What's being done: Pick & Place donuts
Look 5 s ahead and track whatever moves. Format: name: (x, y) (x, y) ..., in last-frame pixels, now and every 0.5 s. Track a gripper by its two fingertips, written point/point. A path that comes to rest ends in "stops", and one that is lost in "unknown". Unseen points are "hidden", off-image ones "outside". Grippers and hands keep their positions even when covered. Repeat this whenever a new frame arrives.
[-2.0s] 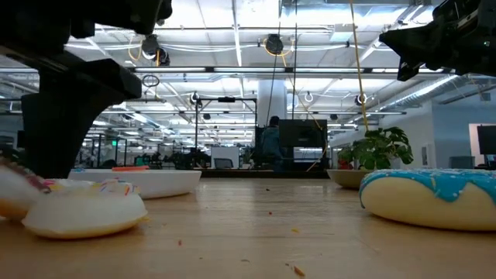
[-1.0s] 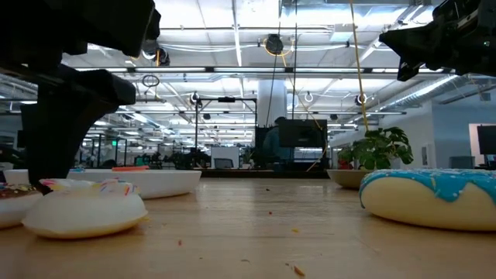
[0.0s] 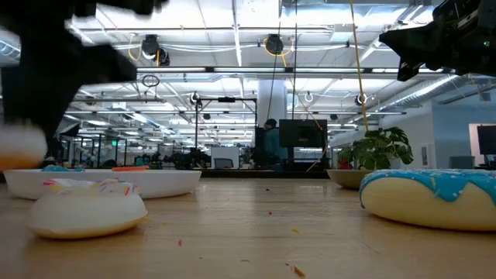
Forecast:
small chocolate sprinkled donut: (6, 147) hidden hidden hidden hidden (119, 74) (123, 113) (120, 160) (115, 178) hidden hidden
robot's left gripper: (10, 164)/outside outside outside outside outside (127, 51)/(112, 36) (141, 131)/(129, 128) (133, 170)/(121, 170) (125, 194)/(107, 199) (142, 178)/(111, 186) (188, 49)/(165, 20)

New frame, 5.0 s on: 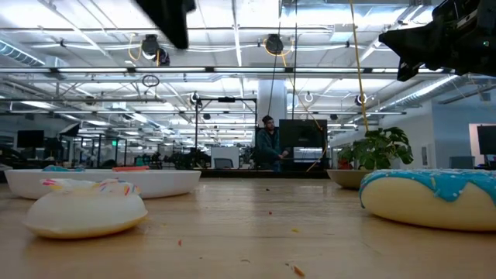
robot's left gripper: (188, 49)/(165, 20) outside outside outside outside outside outside (191, 24)/(189, 22) (178, 104)/(101, 53) (160, 162)/(26, 151) (144, 220)/outside

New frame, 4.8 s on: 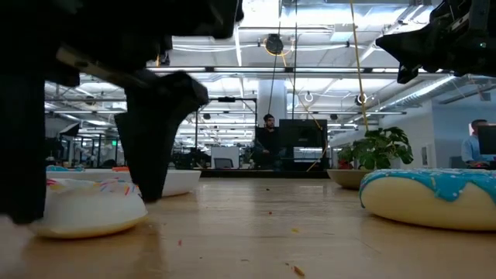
small white sprinkled donut: (86, 209) (90, 208) (119, 159) hidden hidden hidden hidden (175, 45) (174, 81) (172, 142) (166, 162)
robot's left gripper: (151, 202)/(7, 225) (145, 221)/outside (137, 214)/(68, 228) (181, 3)/outside outside outside outside (171, 24)/(161, 3) (177, 119)/(174, 113) (179, 164)/(177, 160) (176, 172)/(171, 171)

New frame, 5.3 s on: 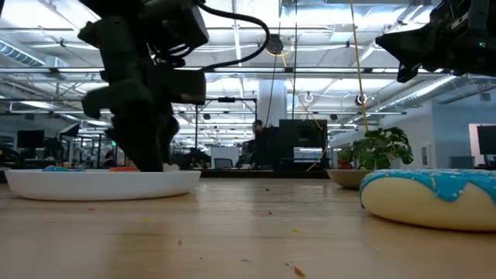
robot's left gripper: (172, 186)/(164, 188) (178, 179)/(161, 179) (190, 104)/(178, 100) outside (123, 39)/(123, 39) (123, 92)/(123, 92) (120, 80)/(120, 80) (110, 57)/(110, 56) (122, 69)/(121, 69) (123, 64)/(121, 64) (123, 55)/(122, 54)
robot's right gripper: (381, 42)/(381, 42) (380, 43)/(380, 43) (380, 43)/(380, 43) (380, 44)/(380, 44) (380, 43)/(380, 43) (378, 48)/(378, 48) (376, 69)/(376, 69) (382, 65)/(382, 65) (377, 15)/(377, 15) (387, 8)/(387, 8) (474, 26)/(474, 26)

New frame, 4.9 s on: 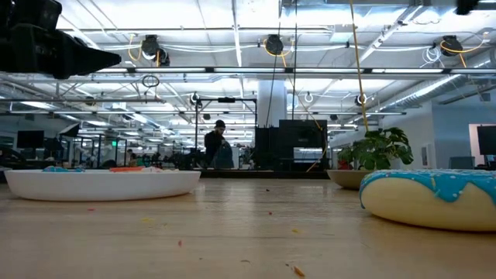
robot's right gripper: (461, 16)/(461, 16) (459, 34)/(445, 41) (470, 71)/(445, 78) (494, 136)/(467, 135) outside/(477, 156) outside/(475, 156) outside/(473, 157) outside/(494, 183) outside/(486, 181) outside (483, 103)/(480, 103)

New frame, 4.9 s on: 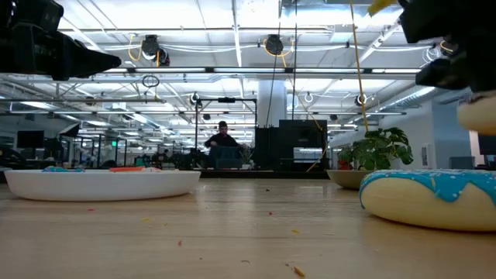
large chocolate frosted donut: (493, 113) (477, 19) (475, 1) (440, 15) (416, 63) (398, 118) (382, 164) (379, 172) (378, 177) stops
robot's right gripper: (485, 119)/(482, 120) (479, 17)/(476, 19) (478, 12)/(476, 14) (442, 29)/(440, 30) (367, 71)/(367, 72) (362, 123)/(362, 123) (373, 150)/(373, 150) (372, 153)/(373, 152) (372, 153)/(373, 149) (380, 94)/(381, 99) (435, 42)/(425, 51)

